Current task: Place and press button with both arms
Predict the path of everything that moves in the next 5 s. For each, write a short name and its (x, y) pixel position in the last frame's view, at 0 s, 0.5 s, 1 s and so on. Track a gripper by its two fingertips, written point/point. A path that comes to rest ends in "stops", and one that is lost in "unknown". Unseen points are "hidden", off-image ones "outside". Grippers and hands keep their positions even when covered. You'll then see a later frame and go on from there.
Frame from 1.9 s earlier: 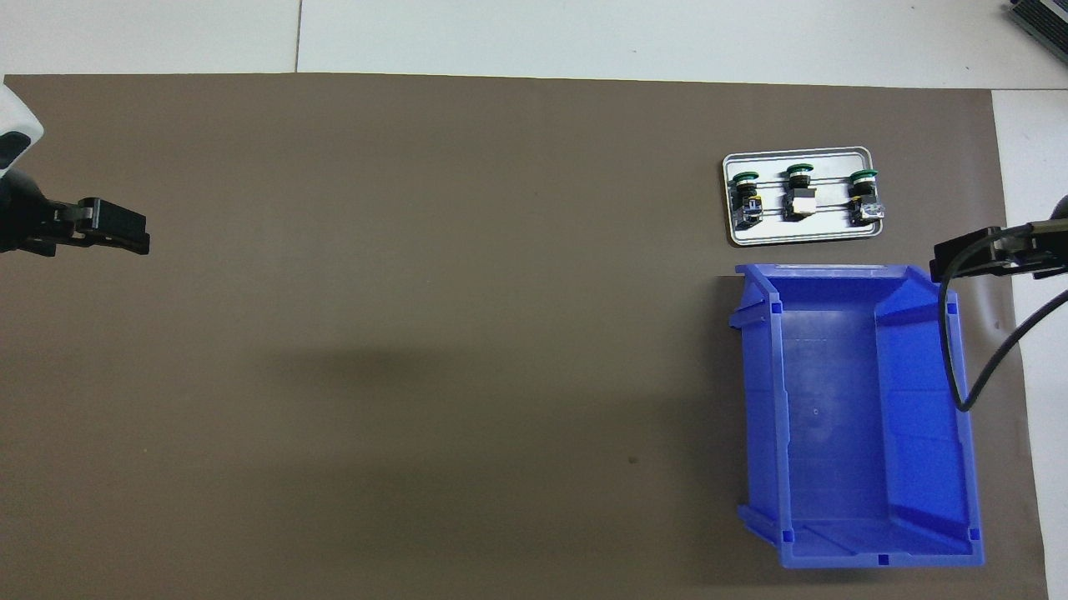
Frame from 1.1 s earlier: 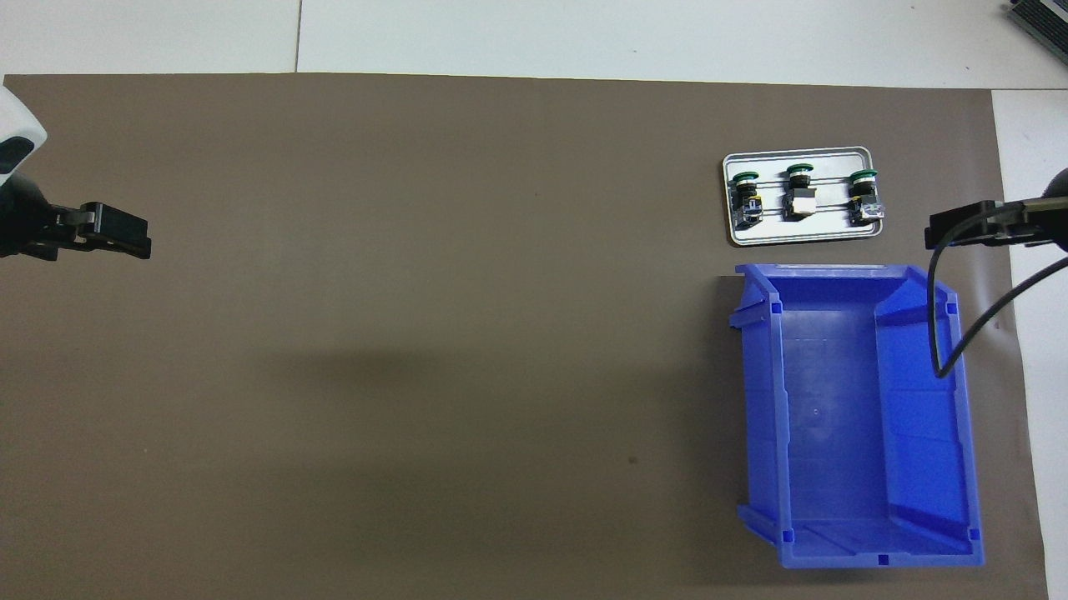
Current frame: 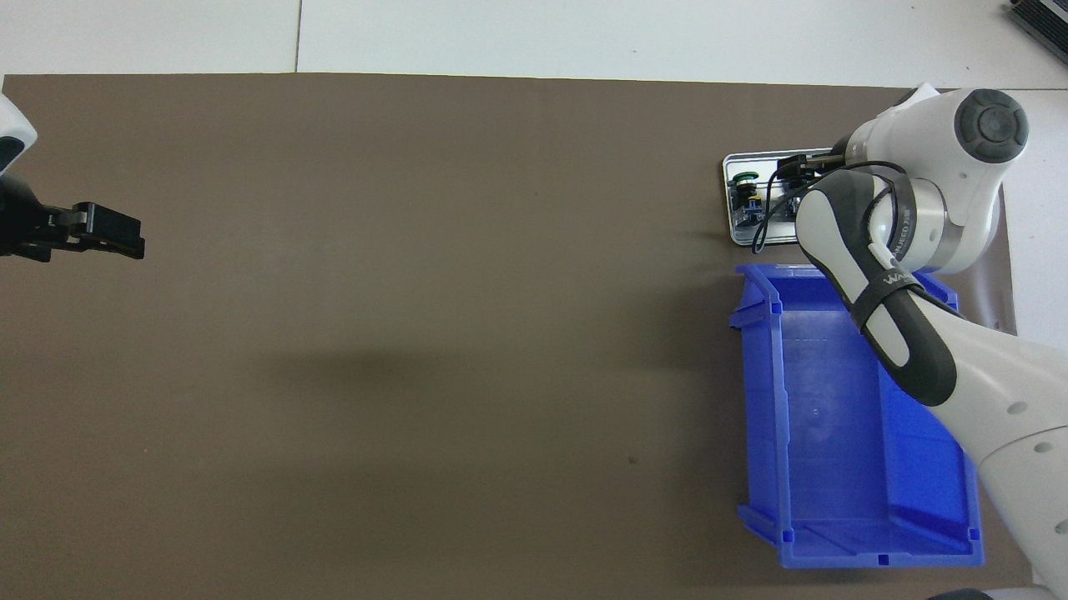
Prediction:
green-capped push button: hidden (801, 190) (801, 187) (799, 162) (794, 145) hidden hidden hidden hidden hidden (432, 310)
robot's right gripper: (843, 173)/(785, 175) (826, 189)/(775, 191) (813, 191)/(788, 193) (827, 164)/(801, 156) (764, 170)/(747, 144) (582, 241)/(575, 211) (479, 293)/(475, 265) (435, 314)/(431, 286) (435, 323)/(432, 297) (432, 331)/(422, 280) (478, 286)/(454, 224)

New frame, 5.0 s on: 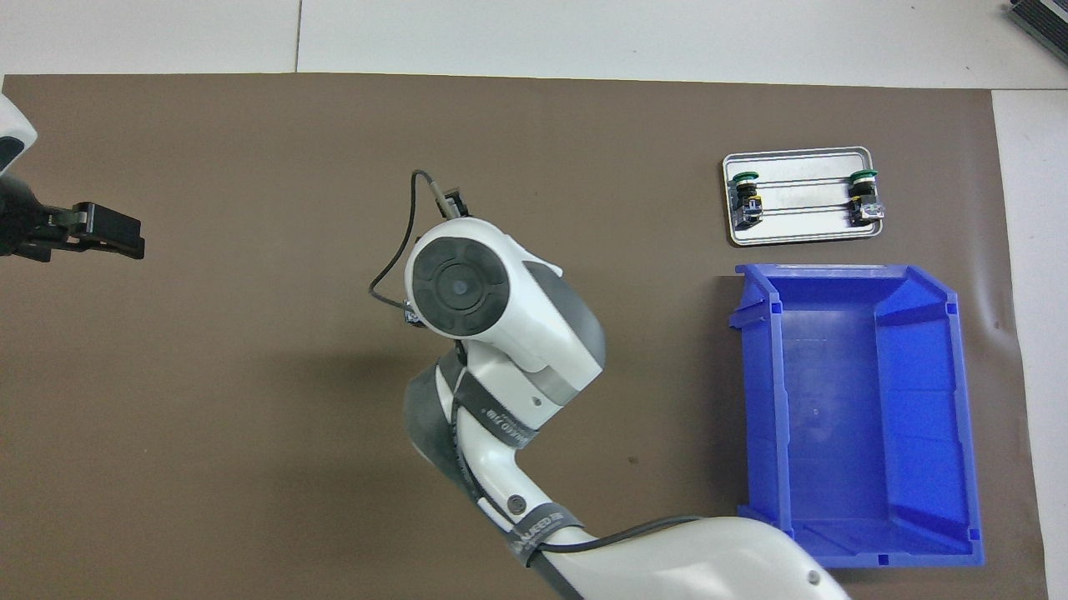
robot's left gripper: (133, 247)/(43, 250) (137, 247)/(48, 249) (165, 250)/(77, 242) (267, 274)/(202, 227) (379, 330)/(343, 271) (397, 322)/(374, 264) (412, 331)/(392, 272) (408, 335)/(391, 272) (406, 338)/(396, 275) (430, 339)/(424, 279) (442, 339)/(436, 281)
robot's right gripper: (494, 276)/(469, 214) (699, 212)/(654, 153) (904, 200)/(830, 165) (1018, 240)/(932, 219) (1057, 280)/(964, 266) (1047, 285)/(956, 278) (1031, 279)/(939, 275) (1037, 280)/(944, 275) (1048, 282)/(953, 278) stops

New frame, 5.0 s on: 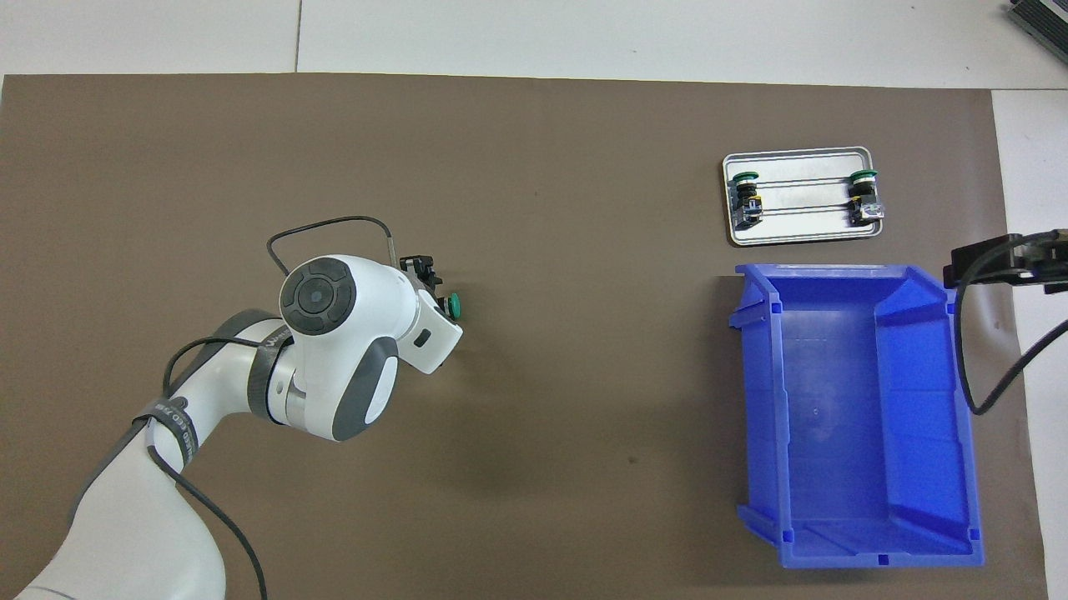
green-capped push button: (432, 310) (432, 310) (432, 310) (432, 310) (434, 307) (432, 300) (433, 304) (434, 308) (434, 308) (434, 298) (423, 280)
robot's left gripper: (442, 339)/(436, 281) (445, 338)/(437, 284) (447, 336)/(440, 291) (447, 330)/(442, 298) (446, 321)/(441, 294) (447, 311)/(443, 290) (447, 322)/(442, 293) (448, 320)/(443, 299) (447, 320)/(443, 300) (447, 309)/(443, 289) (434, 290)/(429, 270)

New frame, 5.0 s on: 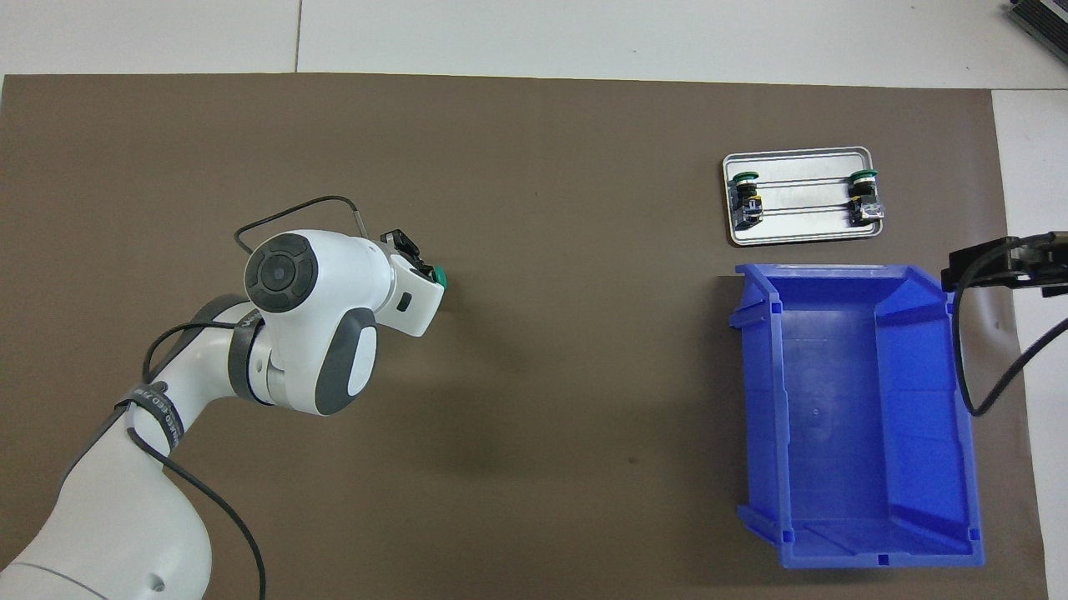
green-capped push button: (422, 278) (405, 265) (360, 266) (316, 270) (299, 289) (327, 300) (360, 284) (382, 276) (410, 287) (418, 293) (428, 296)
robot's left gripper: (433, 289)/(427, 269) (418, 272)/(411, 252) (365, 280)/(361, 260) (322, 282)/(319, 262) (306, 298)/(302, 277) (337, 307)/(332, 287) (372, 290)/(366, 270) (394, 280)/(387, 260) (422, 292)/(415, 271) (428, 299)/(421, 277) (437, 301)/(430, 278)

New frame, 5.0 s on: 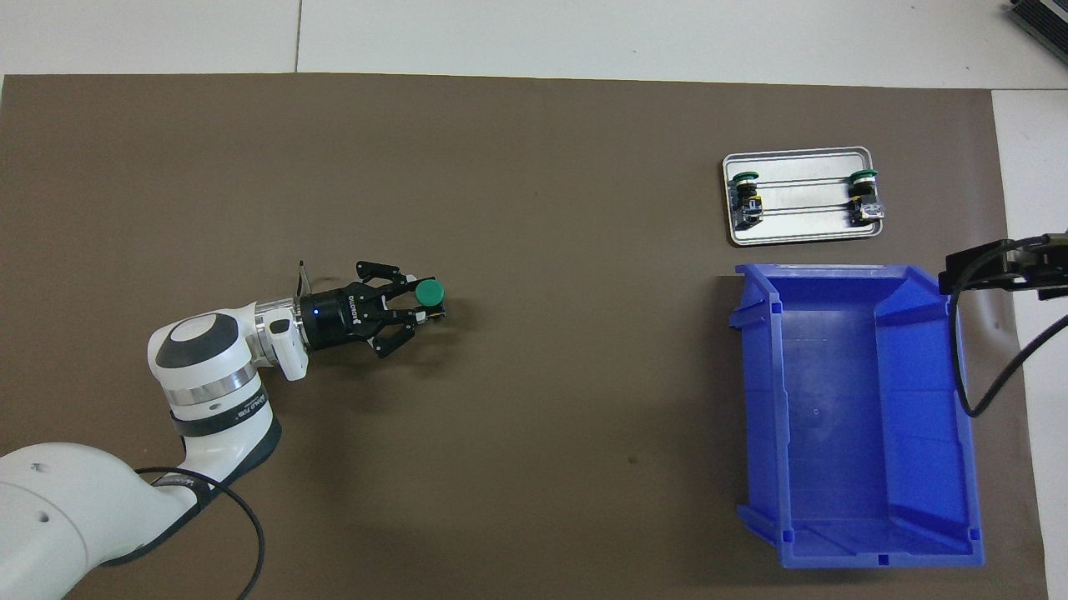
green-capped push button: (429, 297) (435, 312) stops
robot's left gripper: (439, 302)/(433, 279) (448, 317)/(443, 294) (448, 322)/(444, 299) (447, 331)/(441, 293) (442, 341)/(433, 285) (430, 341)/(422, 285) (373, 333)/(365, 276) (285, 291)/(276, 232) (273, 278)/(274, 217) (185, 279)/(202, 216) (144, 265)/(174, 204)

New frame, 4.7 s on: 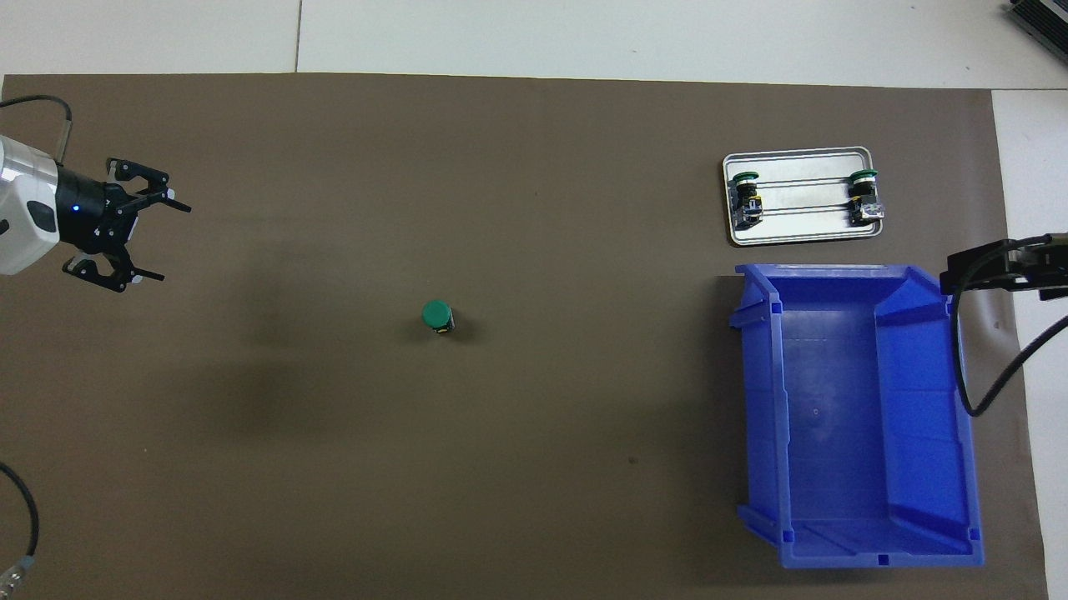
robot's left gripper: (156, 272)/(180, 209) (146, 264)/(183, 205) (139, 256)/(178, 197) (152, 238)/(192, 180) (175, 235)/(216, 177) (183, 234)/(205, 166) (214, 224)/(167, 168) (227, 203)/(153, 186) (217, 213)/(144, 211) (168, 228)/(84, 225) (248, 251)/(172, 249)

